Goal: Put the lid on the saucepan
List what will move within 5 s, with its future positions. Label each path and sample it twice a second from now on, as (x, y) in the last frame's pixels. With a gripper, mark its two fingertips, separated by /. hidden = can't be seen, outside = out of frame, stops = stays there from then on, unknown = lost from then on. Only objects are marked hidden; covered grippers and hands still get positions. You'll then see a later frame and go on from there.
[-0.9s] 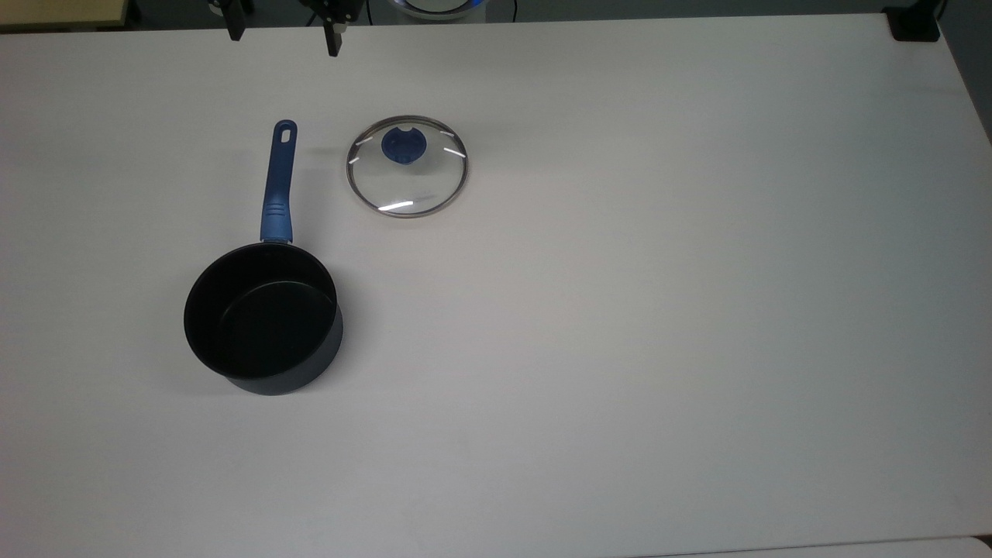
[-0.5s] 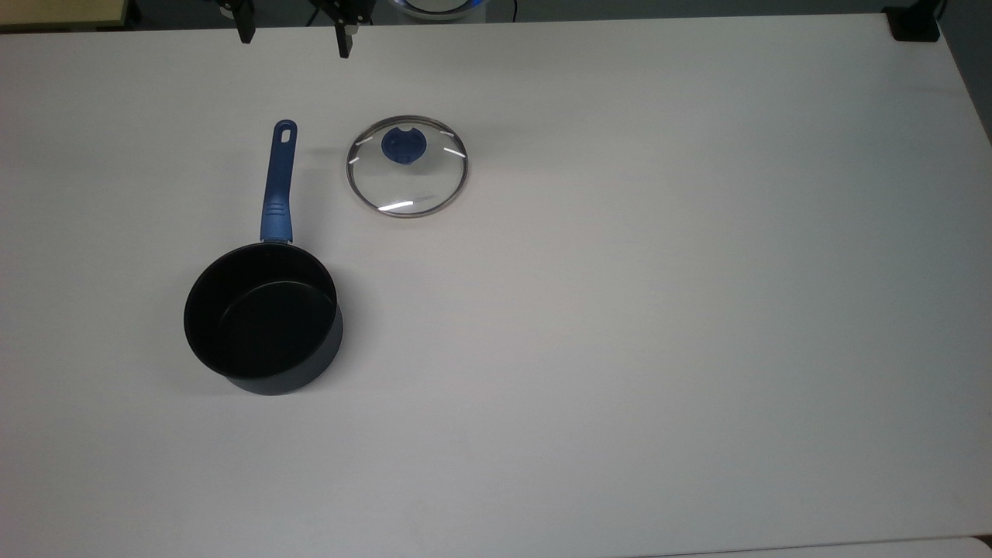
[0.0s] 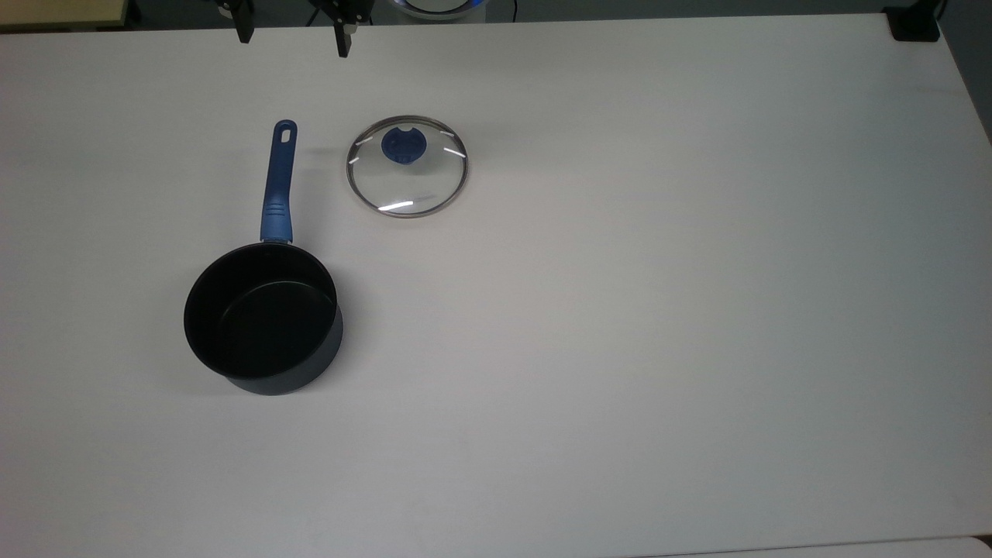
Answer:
glass lid with blue knob: (408, 166) (408, 166) (408, 166) (407, 166) (405, 166) (405, 166) (407, 167) (426, 157) (414, 121) (314, 161) (223, 256)
gripper: (250, 38)/(339, 50) (305, 40)/(383, 28) (381, 113)/(445, 114) (361, 137)/(423, 149) (370, 143)/(429, 158) (367, 147)/(428, 163) (374, 152)/(429, 167) (410, 153)/(447, 161) (398, 108)/(433, 116) (299, 139)/(336, 152) (195, 253)/(227, 270)

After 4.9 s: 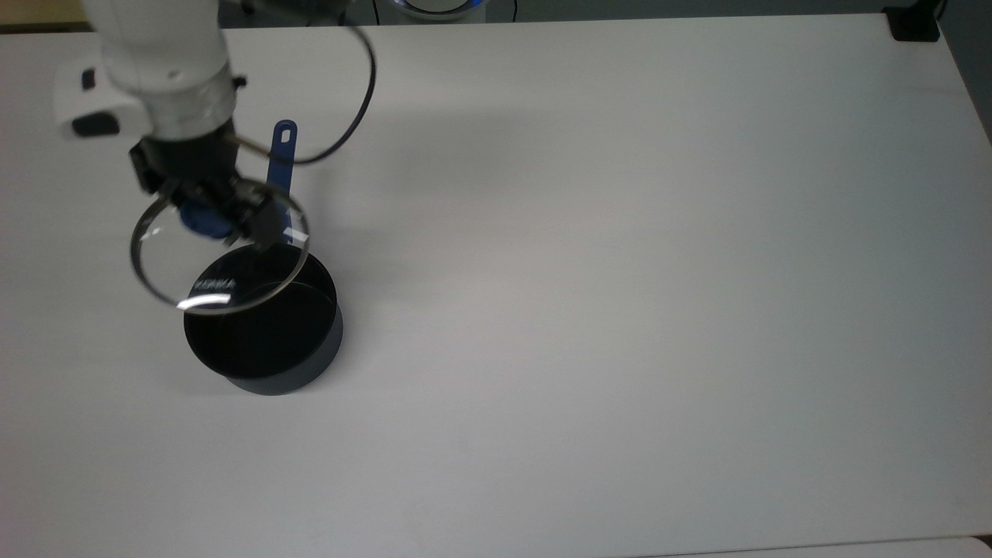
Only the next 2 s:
glass lid with blue knob: (220, 246) (235, 295) (254, 302) stops
gripper: (204, 232)/(237, 249) (219, 284)/(250, 301) (241, 296)/(271, 312) (220, 278)/(282, 315) (207, 107)/(276, 147)

